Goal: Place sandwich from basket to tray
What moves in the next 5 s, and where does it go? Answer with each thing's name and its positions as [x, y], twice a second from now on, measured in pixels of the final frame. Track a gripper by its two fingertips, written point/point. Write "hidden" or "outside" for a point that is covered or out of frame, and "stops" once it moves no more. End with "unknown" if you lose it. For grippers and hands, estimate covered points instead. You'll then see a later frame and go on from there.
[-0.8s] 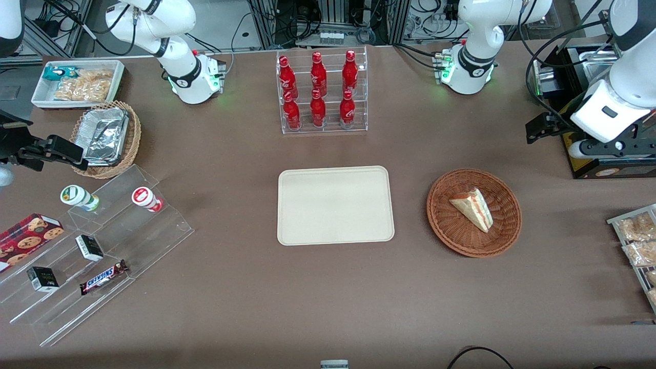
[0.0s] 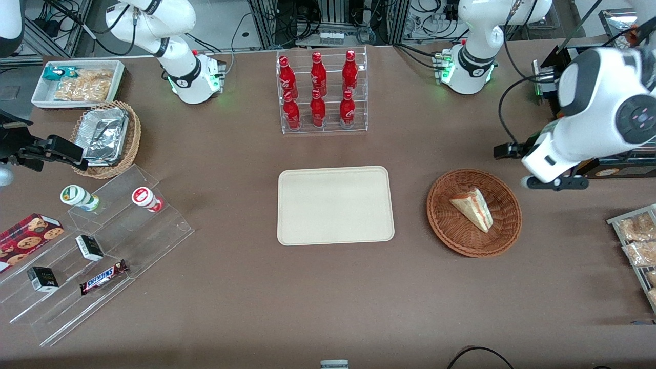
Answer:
triangular sandwich: [473, 209] [473, 209] [473, 209] [473, 209] [473, 209] [452, 210] [412, 212] [372, 214] [342, 210] [332, 211] [331, 211]
gripper: [499, 156]/[533, 156] [482, 183]/[511, 180] [472, 198]/[492, 181] [471, 213]/[479, 190] [467, 210]/[473, 194] [473, 202]/[478, 199] [429, 202]/[433, 201] [371, 201]/[376, 200] [339, 198]/[343, 196] [329, 200]/[336, 199] [328, 201]/[353, 193]

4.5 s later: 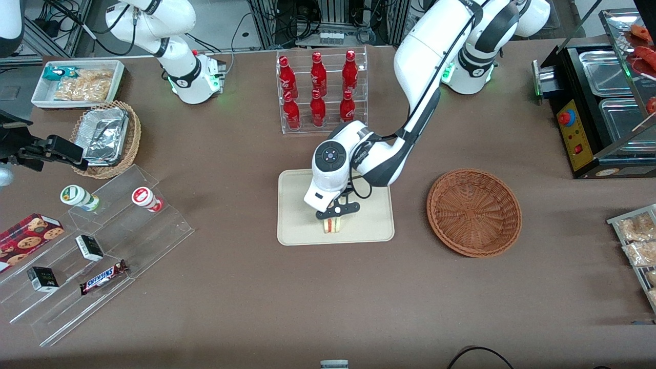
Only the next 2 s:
gripper: [328, 201]/[336, 199] [332, 201]/[359, 193] [386, 213]/[414, 199] [433, 201]/[464, 191] [479, 172]/[514, 167]

